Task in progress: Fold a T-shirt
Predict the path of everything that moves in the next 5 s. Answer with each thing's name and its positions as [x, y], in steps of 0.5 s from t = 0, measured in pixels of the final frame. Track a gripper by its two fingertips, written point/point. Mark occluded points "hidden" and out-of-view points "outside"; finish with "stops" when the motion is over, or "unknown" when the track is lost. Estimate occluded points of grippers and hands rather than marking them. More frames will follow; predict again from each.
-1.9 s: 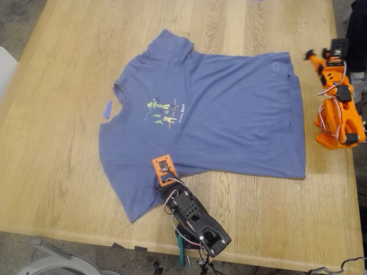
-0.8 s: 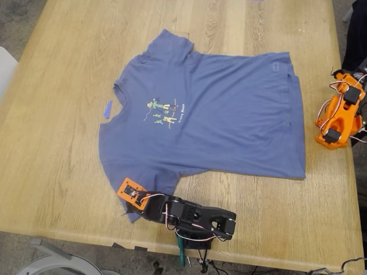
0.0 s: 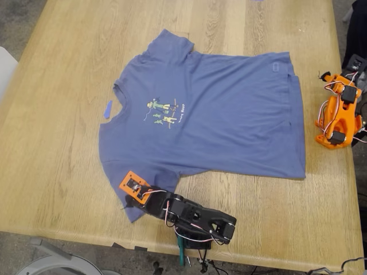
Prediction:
left gripper: [127, 206]/[136, 192] [123, 188]/[140, 172] [118, 162]/[138, 147] [111, 136]/[128, 124] [106, 129]/[122, 118] [95, 137]/[114, 125] [94, 136]/[114, 126] [109, 134]/[115, 130] [120, 137]/[126, 133] [130, 132]/[135, 128] [145, 123]/[150, 120]
right gripper: [323, 76]/[338, 76] [316, 65]/[334, 63] [298, 61]/[313, 55] [265, 75]/[274, 63] [235, 96]/[239, 83] [223, 105]/[225, 92] [220, 116]/[221, 103] [212, 123]/[213, 109] [207, 132]/[208, 118] [203, 134]/[203, 123] [199, 131]/[200, 125]

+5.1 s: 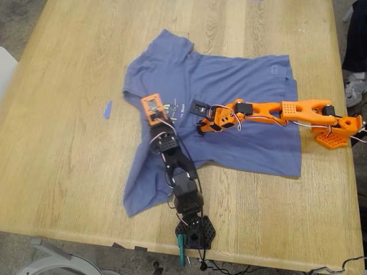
blue T-shirt: [205, 117] [218, 114] [232, 104] [236, 105] [236, 106] [236, 106] [235, 106] [235, 106] [235, 106] [233, 106] [230, 107]
left gripper: [153, 121]/[158, 119] [190, 115]/[196, 115] [235, 119]/[240, 121] [264, 130]/[269, 134] [279, 142]/[285, 149] [267, 128]/[283, 143] [262, 123]/[280, 139] [262, 124]/[277, 136] [261, 125]/[274, 133] [258, 122]/[268, 128] [255, 119]/[262, 122]
right gripper: [199, 131]/[200, 125] [207, 114]/[207, 110] [216, 89]/[215, 85] [219, 82]/[218, 78] [219, 82]/[218, 78] [219, 82]/[218, 78] [219, 82]/[218, 78] [218, 82]/[217, 78] [218, 82]/[217, 78] [217, 77]/[216, 73] [215, 71]/[215, 67]

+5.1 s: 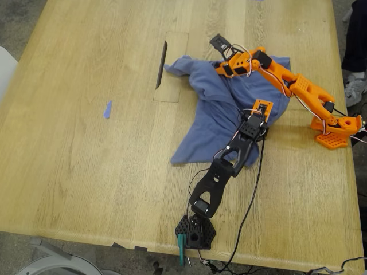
blue T-shirt: [230, 107] [225, 94] [227, 76] [229, 59] [231, 41] [238, 46] [245, 50] [248, 54] [251, 58] [262, 66] [286, 76]
left gripper: [255, 119]/[260, 121] [239, 90]/[245, 92] [228, 81]/[235, 82] [216, 71]/[224, 72] [205, 62]/[213, 62] [201, 58]/[210, 59] [197, 54]/[208, 56] [196, 54]/[209, 56] [195, 53]/[210, 57] [210, 57]/[226, 62] [246, 67]/[262, 76]
right gripper: [215, 70]/[215, 66] [221, 52]/[222, 47] [232, 36]/[233, 32] [243, 20]/[245, 16] [254, 5]/[256, 1] [267, 2]/[270, 0] [279, 0]/[283, 0] [291, 0]/[295, 0] [303, 0]/[307, 0] [313, 5]/[317, 2] [321, 14]/[325, 6]

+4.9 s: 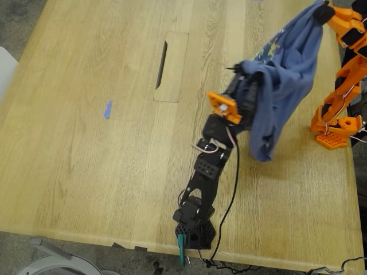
blue T-shirt: [283, 78] [298, 72] [301, 74] [282, 81] [264, 90] [245, 99] [243, 103] [236, 107] [231, 106] [224, 102] [218, 97]
left gripper: [241, 66]/[256, 73] [263, 72]/[280, 85] [259, 81]/[275, 94] [242, 86]/[257, 95] [224, 89]/[237, 95] [206, 91]/[219, 93] [201, 94]/[213, 95] [186, 94]/[198, 93] [178, 92]/[187, 91] [165, 87]/[174, 85] [155, 81]/[163, 79]
right gripper: [317, 15]/[322, 7] [333, 11]/[338, 4] [338, 12]/[343, 4] [314, 25]/[320, 16] [290, 34]/[294, 26] [257, 39]/[260, 32] [260, 51]/[263, 45] [250, 56]/[253, 50] [234, 49]/[237, 43] [222, 48]/[225, 43] [213, 46]/[216, 41]

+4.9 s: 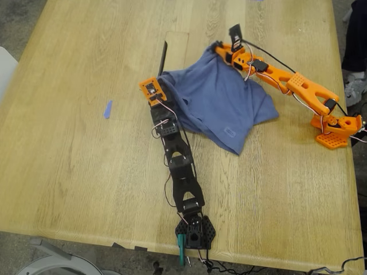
blue T-shirt: [218, 99] [216, 93] [217, 87] [222, 92] [225, 96] [227, 101] [228, 104] [228, 105] [232, 109] [236, 114] [237, 118]
left gripper: [155, 82]/[163, 80] [154, 76]/[162, 74] [156, 77]/[164, 75] [170, 86]/[178, 84] [183, 97]/[191, 96] [193, 108]/[202, 107] [202, 118]/[211, 119] [213, 132]/[222, 134] [222, 146]/[231, 149] [226, 155]/[234, 158] [217, 151]/[236, 156]
right gripper: [213, 48]/[216, 44] [216, 36]/[220, 31] [221, 23]/[225, 18] [230, 33]/[232, 28] [240, 41]/[241, 36] [253, 59]/[252, 54] [266, 81]/[263, 76] [272, 94]/[269, 90] [280, 104]/[278, 100] [286, 113]/[284, 110] [285, 112]/[283, 107]

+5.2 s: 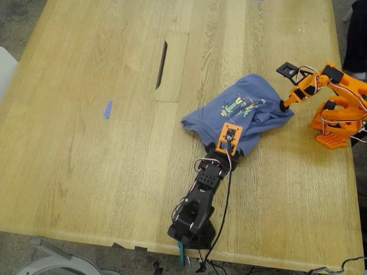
left gripper: [210, 147]/[237, 154] [216, 135]/[238, 141] [221, 123]/[239, 127] [227, 120]/[241, 123] [221, 130]/[232, 132] [224, 123]/[235, 125] [225, 121]/[235, 123] [204, 121]/[215, 121] [174, 141]/[182, 138] [144, 177]/[148, 172] [136, 219]/[137, 213]
right gripper: [283, 109]/[282, 103] [269, 105]/[268, 99] [254, 101]/[254, 95] [248, 107]/[248, 101] [258, 102]/[257, 97] [254, 94]/[253, 89] [246, 98]/[246, 93] [258, 88]/[258, 84] [288, 80]/[289, 77] [324, 83]/[328, 81] [338, 91]/[343, 89]

